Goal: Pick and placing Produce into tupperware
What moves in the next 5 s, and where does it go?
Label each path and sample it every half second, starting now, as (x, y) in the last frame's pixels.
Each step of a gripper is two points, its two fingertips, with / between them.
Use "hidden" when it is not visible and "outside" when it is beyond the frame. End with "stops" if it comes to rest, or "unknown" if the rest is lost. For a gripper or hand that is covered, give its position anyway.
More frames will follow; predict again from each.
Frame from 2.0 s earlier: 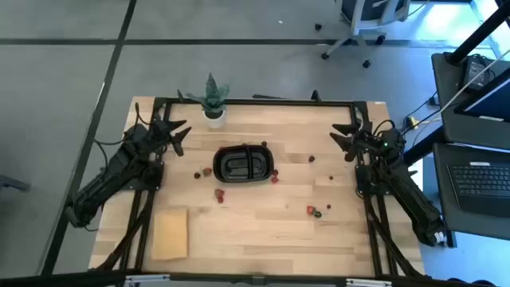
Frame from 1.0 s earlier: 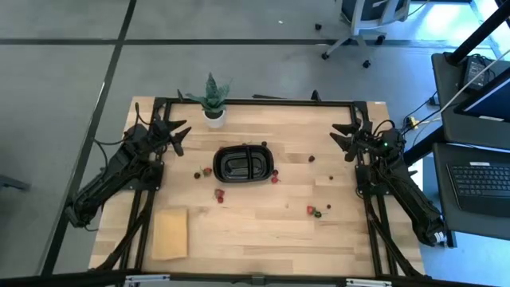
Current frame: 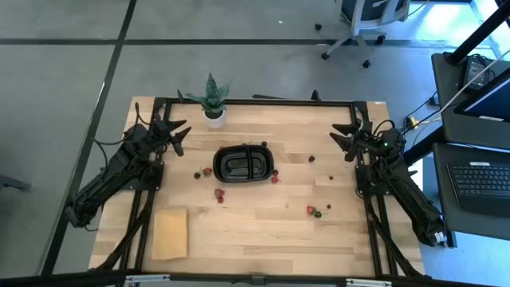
robot's left gripper: (187, 122)/(191, 127) (187, 122)/(191, 127) (187, 122)/(191, 127) (187, 122)/(191, 127) (187, 122)/(191, 127) (187, 122)/(191, 127) (187, 122)/(191, 127) (187, 121)/(191, 127) (194, 135)/(194, 143) (213, 140)/(213, 148) (215, 138)/(216, 147)

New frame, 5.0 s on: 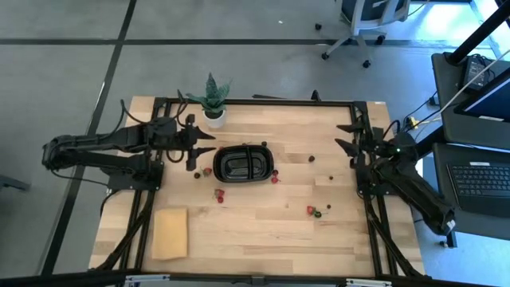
robot's left gripper: (215, 138)/(216, 147) (215, 139)/(216, 147) (215, 138)/(216, 147) (215, 140)/(216, 148) (215, 140)/(216, 148) (215, 146)/(215, 159) (213, 154)/(212, 167) (207, 160)/(208, 173) (206, 163)/(208, 175) stops
robot's right gripper: (335, 138)/(337, 126) (320, 140)/(324, 130) (314, 144)/(318, 133) (313, 146)/(317, 136) stops

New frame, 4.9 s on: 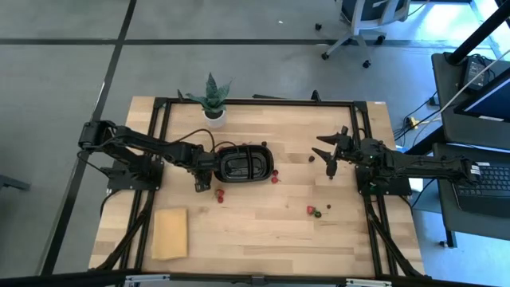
robot's left gripper: (206, 166)/(208, 177) (207, 168)/(210, 179) (207, 168)/(209, 179) (207, 171)/(209, 177) (205, 166)/(206, 172) (229, 157)/(229, 165) (235, 163)/(234, 170) (233, 163)/(233, 170) (234, 162)/(234, 169) (231, 162)/(231, 170) (222, 158)/(223, 169)

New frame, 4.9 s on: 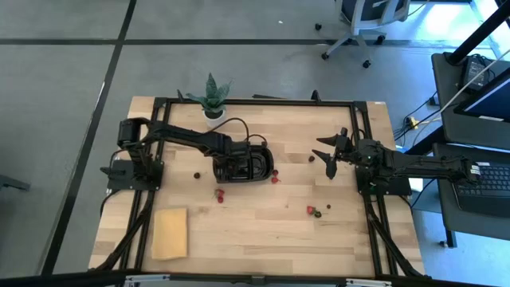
robot's left gripper: (227, 159)/(227, 169) (220, 167)/(221, 179) (221, 185)/(220, 197) (223, 187)/(223, 199) (221, 189)/(219, 200) (224, 186)/(220, 197) (224, 190)/(218, 200) (222, 186)/(218, 196) stops

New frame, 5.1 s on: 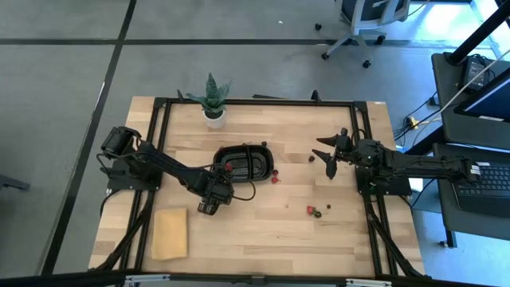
robot's left gripper: (220, 185)/(217, 195) (216, 186)/(214, 192) (219, 174)/(217, 181) (233, 162)/(231, 169) (237, 156)/(236, 163) stops

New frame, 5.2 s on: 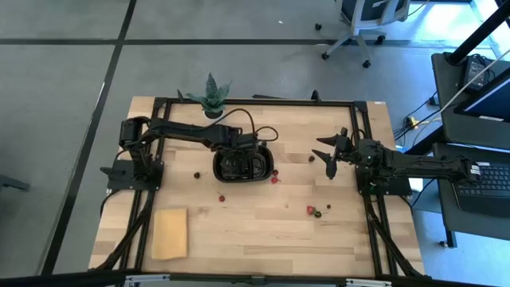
robot's left gripper: (239, 149)/(238, 159) (232, 143)/(231, 156) (229, 167)/(228, 181) (220, 185)/(218, 198) (217, 186)/(215, 199) (218, 186)/(216, 198) (219, 188)/(218, 197) stops

